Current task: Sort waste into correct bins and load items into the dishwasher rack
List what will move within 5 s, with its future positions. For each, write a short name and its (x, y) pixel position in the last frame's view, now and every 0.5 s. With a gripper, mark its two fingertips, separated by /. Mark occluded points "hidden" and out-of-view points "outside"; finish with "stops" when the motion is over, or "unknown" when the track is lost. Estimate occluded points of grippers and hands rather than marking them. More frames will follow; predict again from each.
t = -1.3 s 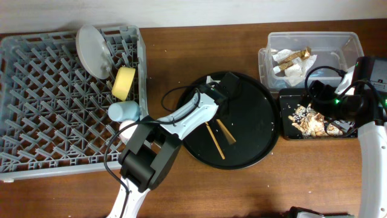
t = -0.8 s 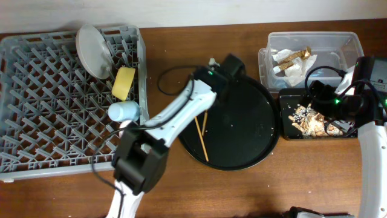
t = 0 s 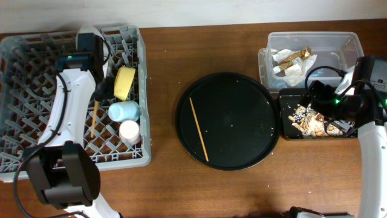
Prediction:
wooden chopstick: (97, 102) (103, 124) (103, 126) (103, 126) hidden hidden (105, 126) stops
wooden chopstick: (199, 129) (199, 129) (199, 129) (199, 129) (166, 111) (132, 91) (103, 118) (102, 124) stops
robot's left gripper: (98, 97)/(98, 97) (104, 86)/(116, 85) (190, 105)/(199, 106) (196, 122)/(205, 120) (203, 119)/(203, 119) (139, 69)/(139, 69) (104, 100)/(104, 100) (96, 97)/(112, 98) (88, 57)/(128, 58) stops
robot's right gripper: (301, 97)/(329, 115) (301, 97)/(329, 115) (301, 97)/(329, 115) (301, 97)/(329, 115) (301, 97)/(329, 115) (301, 97)/(329, 115) (301, 97)/(329, 115) (301, 97)/(329, 115) (301, 97)/(329, 115) (301, 88)/(336, 98) (272, 129)/(300, 129)

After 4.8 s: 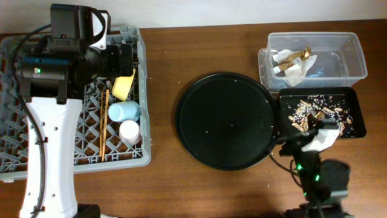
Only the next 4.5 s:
robot's left gripper: (90, 57)/(129, 58) (90, 57)/(129, 57) (90, 57)/(129, 57) (90, 56)/(129, 56) (93, 117)/(128, 115) (90, 139)/(124, 134) stops
robot's right gripper: (278, 114)/(309, 114) (272, 131)/(300, 132) stops

